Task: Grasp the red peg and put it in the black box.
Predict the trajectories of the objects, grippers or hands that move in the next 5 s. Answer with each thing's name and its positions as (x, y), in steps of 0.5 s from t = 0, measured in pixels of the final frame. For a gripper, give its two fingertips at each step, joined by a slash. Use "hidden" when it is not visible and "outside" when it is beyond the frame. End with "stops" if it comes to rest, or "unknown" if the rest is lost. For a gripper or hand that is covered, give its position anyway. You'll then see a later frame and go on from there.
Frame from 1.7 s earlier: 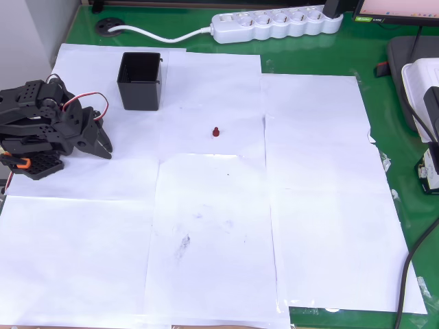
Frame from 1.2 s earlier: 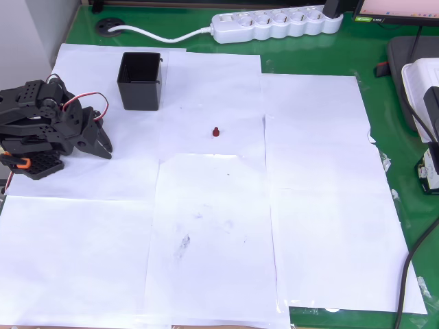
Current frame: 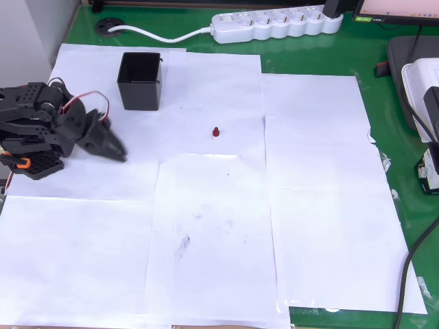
black robot gripper: (126, 160)/(126, 154) (167, 142)/(167, 135) (167, 151)/(167, 144) (180, 150)/(179, 143) (201, 148)/(200, 137) (200, 147)/(197, 127) (202, 145)/(191, 111) (211, 143)/(198, 108) (221, 141)/(204, 104) (219, 135)/(200, 100) (218, 134)/(201, 100)

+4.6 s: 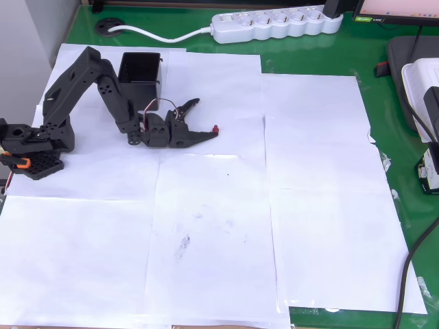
red peg: (215, 130) (215, 129) (215, 128) (215, 127) (219, 118) (218, 90) (181, 50) hidden hidden hidden hidden
black robot gripper: (218, 134)/(200, 99) (218, 134)/(201, 101) (218, 133)/(204, 103) (218, 132)/(217, 124) (222, 122)/(221, 114) (220, 93)/(219, 86) (179, 57)/(178, 49) (153, 66)/(154, 60) (132, 78)/(132, 74) (125, 104)/(125, 98) (117, 129)/(118, 123)

